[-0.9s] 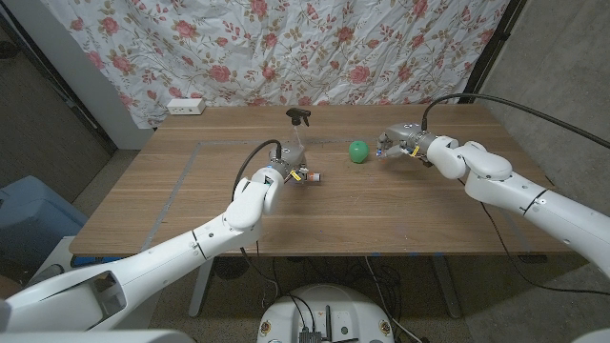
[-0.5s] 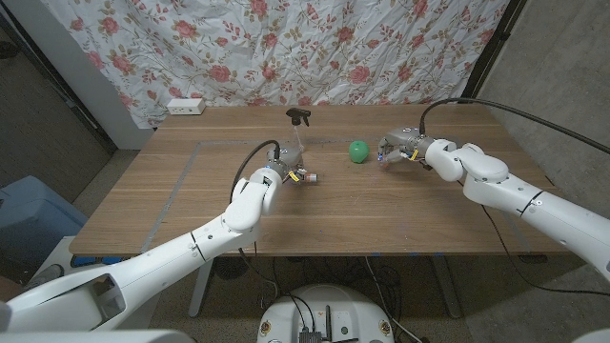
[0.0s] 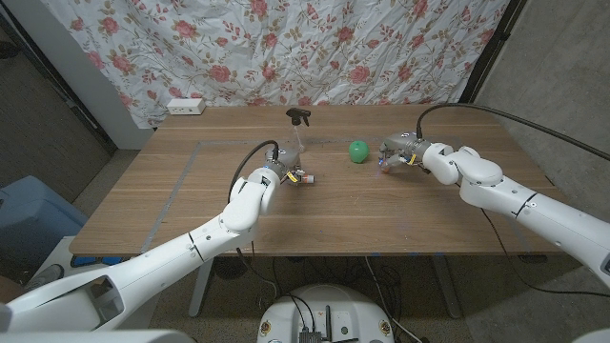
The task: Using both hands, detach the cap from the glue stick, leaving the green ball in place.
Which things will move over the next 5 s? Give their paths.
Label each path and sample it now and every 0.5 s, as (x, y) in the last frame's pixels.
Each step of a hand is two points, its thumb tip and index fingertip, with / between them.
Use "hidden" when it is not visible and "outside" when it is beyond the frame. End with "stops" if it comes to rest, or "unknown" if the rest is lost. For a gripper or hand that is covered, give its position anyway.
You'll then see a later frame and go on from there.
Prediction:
left robot hand: (298, 183)/(301, 173) (296, 185)/(300, 175) (295, 186)/(299, 176) (295, 187)/(299, 177) (295, 190)/(299, 176) (295, 191)/(299, 176) (295, 192)/(299, 175) (296, 189)/(295, 171) (296, 185)/(291, 166) (292, 174)/(284, 159) (286, 164)/(276, 151)
right robot hand: (383, 169)/(379, 163) (382, 171)/(378, 167) (382, 174)/(378, 167) (381, 175)/(378, 166) (380, 177)/(377, 162) (379, 177)/(377, 160) (379, 177)/(376, 158) (377, 175)/(376, 155) (375, 170)/(376, 151) (373, 159)/(378, 143) (370, 145)/(379, 134)

